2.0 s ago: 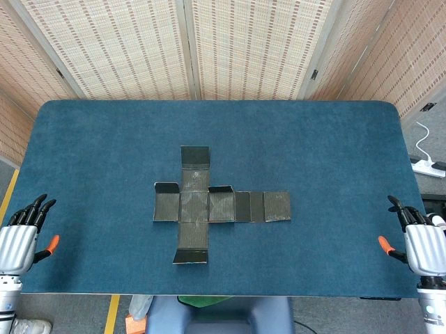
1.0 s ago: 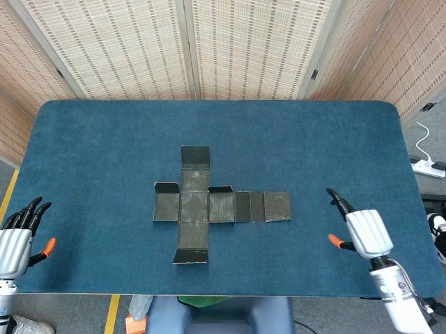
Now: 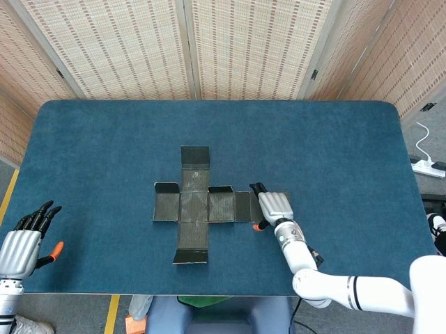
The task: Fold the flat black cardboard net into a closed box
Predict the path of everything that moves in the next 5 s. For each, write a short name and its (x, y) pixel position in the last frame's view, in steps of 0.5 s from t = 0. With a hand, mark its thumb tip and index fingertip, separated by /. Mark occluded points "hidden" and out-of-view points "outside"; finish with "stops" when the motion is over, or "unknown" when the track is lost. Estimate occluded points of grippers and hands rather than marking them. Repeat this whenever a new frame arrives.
black cardboard box net: (212, 205) (212, 205) (212, 205) (212, 205) (211, 207) (210, 203) (206, 205) (208, 209) (207, 211) (206, 209) (209, 215)
left robot hand: (61, 243)/(60, 207) (61, 245)/(60, 209) (63, 246)/(62, 211) (62, 246)/(61, 211) (60, 248)/(59, 213) (68, 241)/(67, 205) (98, 215)/(103, 190) (120, 216)/(125, 178) (136, 216)/(139, 178) (155, 226)/(161, 184) (171, 230)/(176, 186)
right robot hand: (254, 227)/(251, 185) (244, 224)/(241, 185) (241, 225)/(238, 186) (241, 224)/(237, 186) (240, 224)/(236, 188) (235, 221)/(232, 184) (236, 218)/(227, 182) (241, 218)/(228, 184) (240, 219)/(225, 185) (237, 220)/(222, 187) (231, 219)/(212, 191)

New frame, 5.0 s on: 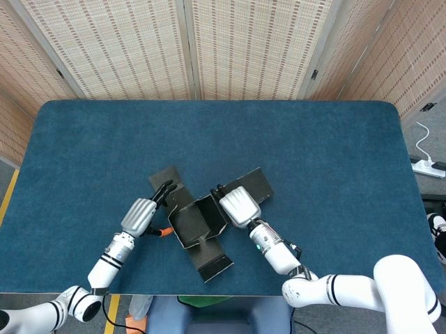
black cardboard box net: (209, 215) (207, 215) (206, 218) (206, 219) (206, 218) (203, 218) (200, 213) (191, 198) (175, 179) (178, 173) (177, 177)
left robot hand: (171, 230)/(176, 186) (180, 239)/(189, 194) (185, 243)/(193, 198) (187, 249)/(193, 205) (188, 248)/(192, 212) (186, 248)/(189, 212) (180, 241)/(179, 206) (171, 225)/(167, 196) (157, 200)/(154, 183) (154, 195)/(153, 180) (158, 207)/(157, 188)
right robot hand: (231, 219)/(212, 191) (222, 217)/(201, 194) (215, 223)/(195, 204) (213, 225)/(192, 207) (211, 227)/(190, 209) (218, 228)/(192, 210) (236, 220)/(209, 188) (259, 215)/(242, 170) (271, 204)/(270, 152) (252, 204)/(247, 156) (213, 196)/(203, 147)

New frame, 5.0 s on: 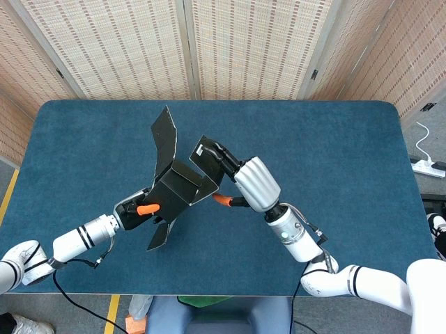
black cardboard box net: (177, 177) (180, 182) (178, 187) (178, 190) (185, 196) (195, 207) (193, 207) stops
left robot hand: (158, 207)/(157, 188) (160, 212)/(158, 190) (167, 222)/(163, 194) (169, 228)/(164, 195) (176, 234)/(174, 198) (180, 239)/(183, 204) (181, 242)/(183, 207) stops
right robot hand: (213, 196)/(203, 147) (224, 200)/(204, 149) (214, 205)/(191, 159) (215, 203)/(193, 159) (209, 219)/(183, 182) (214, 234)/(184, 207) (210, 235)/(181, 214) (207, 236)/(180, 219) (206, 237)/(182, 222) (207, 238)/(184, 224) (208, 238)/(186, 223)

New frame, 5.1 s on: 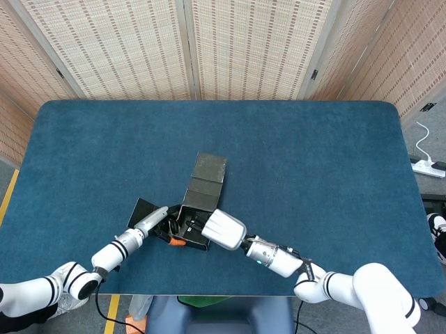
black cardboard box net: (191, 207) (191, 206) (191, 207) (192, 207) (196, 205) (199, 204) (198, 205) (194, 205) (187, 198) (182, 192) (179, 188)
left robot hand: (185, 243)/(184, 206) (187, 244)/(185, 207) (186, 245)/(185, 208) (186, 244)/(185, 208) (186, 243)/(187, 204) (186, 242)/(188, 198) (179, 238)/(180, 192) (173, 234)/(172, 187) (170, 233)/(168, 186) (164, 229)/(160, 181) (157, 223)/(149, 175)
right robot hand: (208, 238)/(187, 223) (209, 241)/(192, 230) (210, 243)/(199, 236) (212, 242)/(197, 232) (216, 239)/(193, 224) (229, 241)/(207, 213) (240, 250)/(228, 207) (222, 252)/(224, 210) (209, 240)/(215, 198) (204, 230)/(211, 189) (196, 225)/(206, 189)

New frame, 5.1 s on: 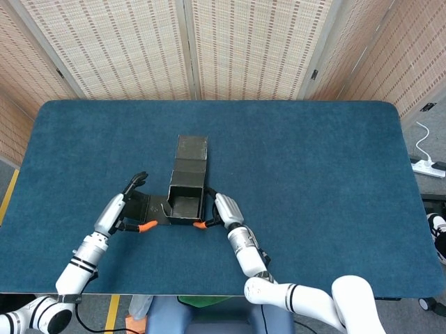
black cardboard box net: (178, 188) (177, 168) (183, 167) (192, 180) (197, 189) (199, 191) (202, 193) (203, 196) (202, 200) (201, 202) (199, 204)
left robot hand: (156, 223)/(147, 175) (161, 247)/(163, 227) (167, 244)/(161, 223) (162, 220)/(154, 191) (158, 219)/(166, 182) (172, 223)/(184, 192) (178, 227)/(191, 204) (182, 231)/(194, 215) (183, 236)/(195, 223) (183, 241)/(194, 231) (183, 241)/(193, 234)
right robot hand: (194, 224)/(206, 189) (191, 207)/(208, 174) (202, 207)/(220, 174) (212, 222)/(228, 186) (213, 234)/(226, 196) (211, 239)/(222, 200) (213, 239)/(223, 201) (214, 240)/(223, 203) (214, 243)/(221, 205) (215, 246)/(220, 208) (214, 248)/(218, 210)

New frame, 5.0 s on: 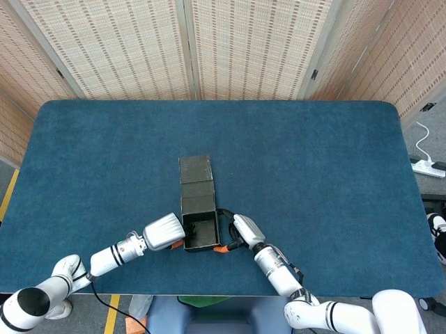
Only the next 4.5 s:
black cardboard box net: (199, 205) (199, 202) (204, 189) (198, 191) (197, 194) (201, 195) (202, 196) (202, 196) (202, 195) (199, 189)
left robot hand: (183, 241)/(193, 234) (181, 240)/(192, 230) (178, 231)/(193, 216) (165, 223)/(178, 191) (157, 231)/(163, 188) (160, 239)/(164, 196) (170, 239)/(174, 198) (179, 238)/(183, 198) (183, 238)/(182, 199) (184, 234)/(180, 197)
right robot hand: (214, 248)/(217, 210) (213, 247)/(217, 208) (215, 236)/(222, 198) (209, 234)/(215, 197) (212, 245)/(215, 200) (224, 242)/(225, 194) (232, 231)/(234, 182) (236, 223)/(240, 172) (237, 222)/(242, 174) (244, 216)/(248, 181)

